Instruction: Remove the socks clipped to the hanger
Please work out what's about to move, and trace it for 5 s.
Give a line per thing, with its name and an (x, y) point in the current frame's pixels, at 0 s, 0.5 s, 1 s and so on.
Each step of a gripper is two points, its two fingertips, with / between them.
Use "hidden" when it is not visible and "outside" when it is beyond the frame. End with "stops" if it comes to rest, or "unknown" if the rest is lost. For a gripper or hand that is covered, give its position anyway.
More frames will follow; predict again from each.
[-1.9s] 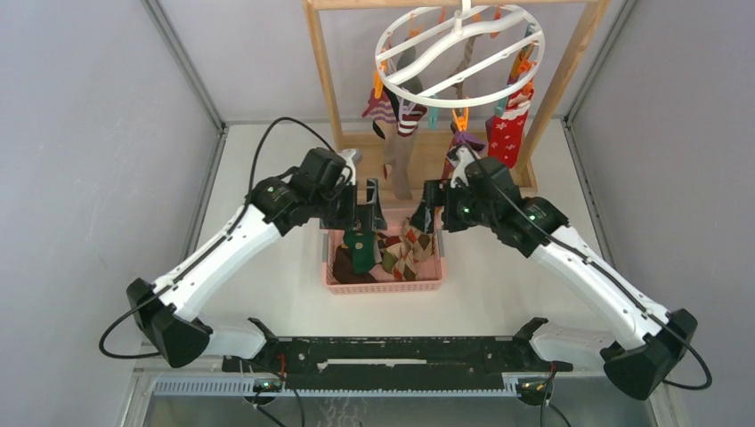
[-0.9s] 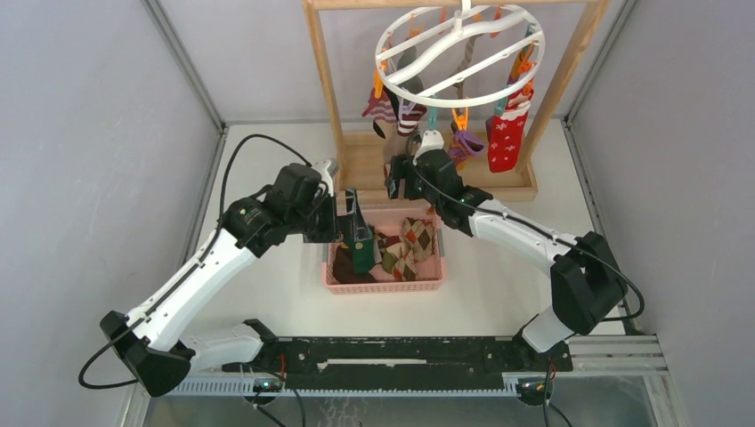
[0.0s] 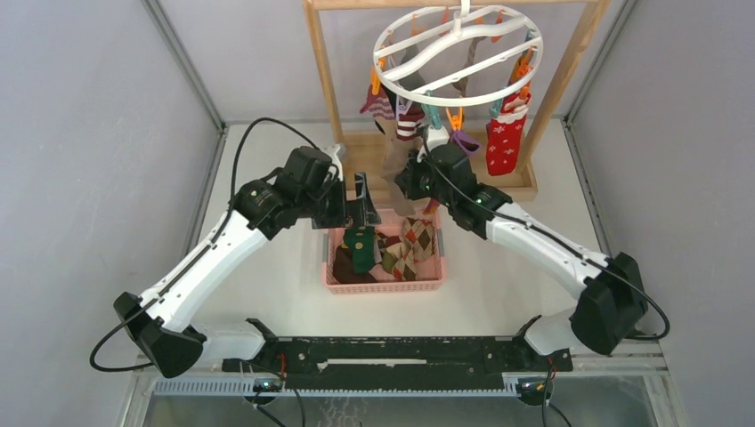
brown sock with striped cuff: (406, 159) (427, 165) (446, 174) (470, 163) (490, 155) (518, 136) (532, 128) (534, 123) (534, 121) (519, 134) (480, 153)
beige sock with purple stripes and maroon toe: (381, 132) (390, 149) (401, 148) (401, 155) (404, 155) (419, 165) (437, 169) (453, 170) stops
white sock with black stripes: hidden hidden (381, 104) (379, 107) (379, 107) (384, 129) (392, 146) (401, 153) stops
black sock: (407, 75) (394, 98) (380, 120) (381, 124) (385, 132) (398, 149) (414, 156) (426, 159) stops
robot's left gripper: (346, 223)/(378, 220) (354, 212)/(386, 209) (360, 208)/(392, 205) stops
robot's right gripper: (398, 178)/(398, 178) (421, 175)/(421, 175) (438, 192)/(438, 192) (471, 177)/(471, 177) (494, 164)/(494, 164) (524, 151)/(524, 151) (536, 143)/(536, 143) (541, 129)/(541, 129) (540, 125)/(540, 125) (531, 129)/(540, 136) (508, 155)/(522, 164)

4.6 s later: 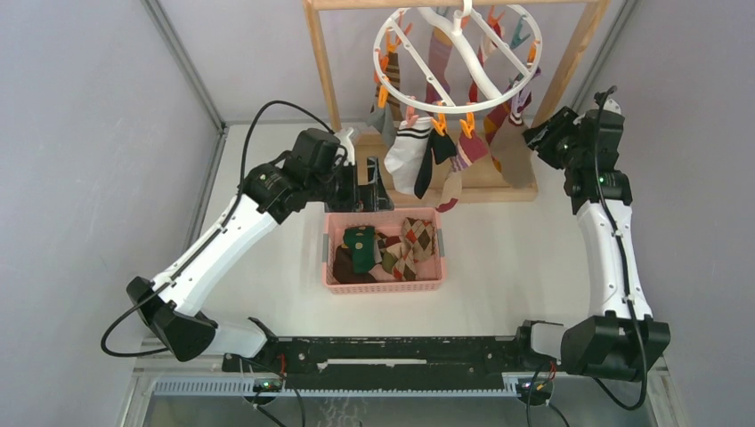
brown sock with striped cuff: (513, 139) (481, 153) (482, 152) (483, 151) (483, 150) (485, 150) (487, 150) (484, 152) (481, 155) (471, 154) (459, 152)
beige sock with purple stripes and maroon toe: (460, 170) (457, 172) (456, 172) (454, 172) (452, 170) (452, 170) (455, 172) (445, 177) (443, 176) (432, 174) (420, 172)
white sock with black stripes: (406, 155) (402, 155) (401, 153) (401, 152) (399, 150) (399, 149) (399, 151) (395, 152) (393, 150) (388, 142) (383, 133)
black sock: (434, 160) (429, 160) (427, 160) (425, 159) (423, 158) (423, 157) (423, 159) (419, 160) (416, 158) (407, 154) (398, 149)
robot's right gripper: (525, 133)/(538, 143) (499, 167)/(515, 174) (472, 193)/(486, 194) (439, 192)/(462, 194) (431, 183)/(456, 186) (445, 182)/(449, 182) (449, 176)/(450, 176) (434, 190)/(467, 190) (418, 205)/(451, 203) (412, 189)/(442, 190) (425, 180)/(425, 180)

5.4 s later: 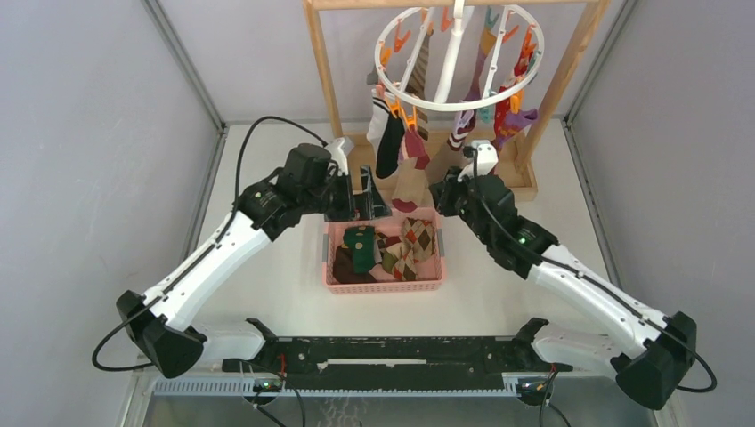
brown sock with striped cuff: (451, 151) (435, 159) (437, 160) (438, 160) (438, 161) (438, 162) (436, 161) (435, 160) (435, 160) (439, 161) (453, 157)
beige sock with purple stripes and maroon toe: (410, 170) (405, 165) (407, 159) (408, 156) (406, 156) (403, 155) (402, 155) (402, 155) (399, 156) (394, 161) (393, 164)
white sock with black stripes: (379, 126) (376, 111) (377, 108) (377, 106) (377, 106) (377, 106) (378, 106) (377, 106) (375, 107) (378, 113) (381, 123)
black sock: (390, 145) (385, 132) (386, 129) (386, 127) (384, 128) (381, 129) (382, 129) (382, 128) (380, 125) (379, 130) (386, 140)
robot's left gripper: (360, 214)/(389, 212) (377, 190)/(406, 191) (377, 184)/(404, 185) (399, 168)/(422, 168) (389, 184)/(413, 184) (380, 177)/(405, 176) (376, 175)/(402, 175) (384, 170)/(407, 173) (404, 168)/(404, 168) (392, 179)/(392, 179) (394, 193)/(394, 193)
robot's right gripper: (432, 186)/(436, 186) (434, 212)/(453, 209) (443, 224)/(460, 221) (444, 230)/(460, 228) (447, 238)/(462, 235) (448, 244)/(464, 242) (450, 254)/(465, 252) (451, 259)/(467, 257) (453, 261)/(468, 259) (442, 248)/(456, 247) (437, 216)/(452, 216)

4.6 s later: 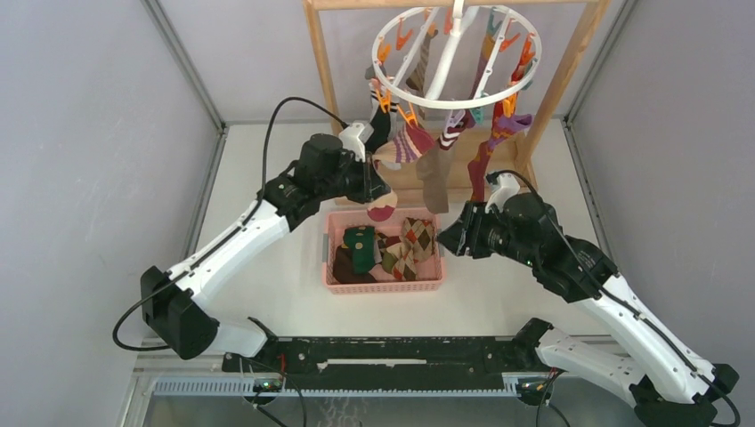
brown sock with striped cuff: (441, 162) (458, 155) (467, 157) (477, 157) (470, 161) (469, 158) (465, 161) stops
white sock with black stripes: (380, 116) (382, 126) (388, 137) (393, 142) (392, 143) (389, 143) stops
black sock: (379, 133) (389, 143) (403, 154) (405, 157) (406, 157) (402, 153) stops
robot's left gripper: (389, 189)/(389, 189) (392, 195)/(392, 195) (385, 162)/(385, 162) (388, 167)/(388, 167) (390, 168)/(390, 168) (393, 170)/(393, 170) (393, 170)/(393, 170) (392, 172)/(392, 172) (391, 175)/(391, 175) stops
robot's right gripper: (438, 237)/(453, 235) (442, 208)/(457, 208) (454, 181)/(472, 181) (449, 155)/(468, 156) (444, 131)/(462, 131) (435, 121)/(452, 120) (421, 124)/(440, 122) (417, 119)/(437, 117) (417, 117)/(432, 116) stops

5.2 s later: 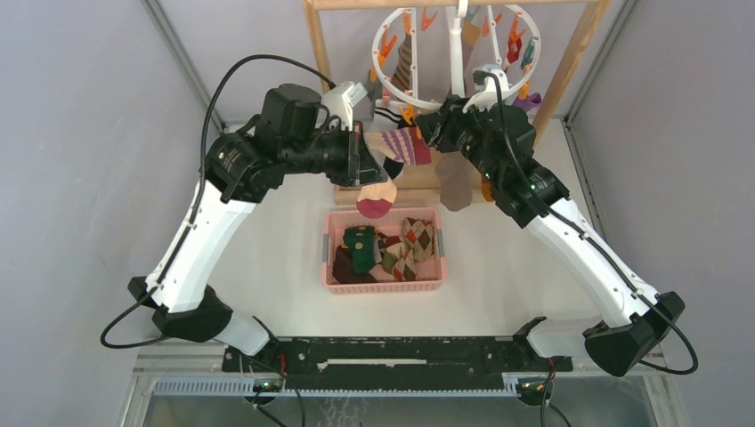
brown sock with striped cuff: (458, 162) (466, 157) (457, 160) (464, 158) (472, 156) (480, 160) (489, 155) stops
beige sock with purple stripes and maroon toe: (387, 168) (387, 170) (385, 185) (381, 193) (376, 201) (380, 215) (377, 243) (376, 260) stops
white sock with black stripes: (386, 140) (385, 139) (381, 138) (385, 141) (389, 145) (393, 153) (402, 150) stops
black sock: (398, 152) (400, 156) (401, 145) (406, 149) (410, 153) (416, 160) (430, 155) stops
robot's left gripper: (386, 177)/(386, 177) (387, 180)/(387, 180) (386, 180)/(386, 180) (386, 180)/(386, 180) (386, 181)/(386, 181) (390, 191)/(390, 191) (386, 227)/(386, 227) (387, 244)/(388, 244) (372, 246)/(391, 249) (357, 225)/(389, 230) (350, 190)/(381, 192)
robot's right gripper: (418, 116)/(431, 115) (413, 115)/(430, 115) (424, 112)/(424, 112) (425, 112)/(426, 112) (418, 114)/(437, 115) (434, 141)/(456, 141) (444, 166)/(465, 165) (441, 176)/(461, 175) (439, 179)/(458, 177) (434, 180)/(453, 179) (419, 182)/(439, 181)

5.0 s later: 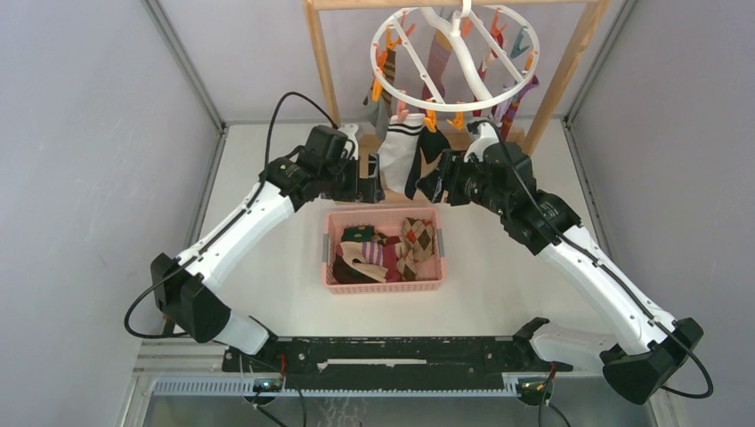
white sock with black stripes: (400, 152) (403, 152) (401, 152) (403, 151) (401, 154) (391, 157) (384, 160) (391, 165) (397, 170) (400, 171) (403, 171)
robot's left gripper: (350, 194)/(382, 196) (364, 162)/(390, 162) (376, 157)/(399, 156) (390, 151)/(398, 150) (395, 149)/(395, 149) (379, 149)/(379, 149) (383, 148)/(383, 148) (395, 145)/(395, 145) (402, 155)/(402, 155) (404, 157)/(404, 157) (401, 164)/(405, 164)
robot's right gripper: (419, 182)/(439, 181) (426, 185)/(446, 183) (435, 186)/(455, 184) (433, 188)/(453, 186) (432, 190)/(452, 188) (431, 190)/(451, 189) (432, 190)/(451, 188) (417, 191)/(435, 186) (395, 205)/(411, 196) (393, 202)/(403, 198) (406, 199)/(406, 199)

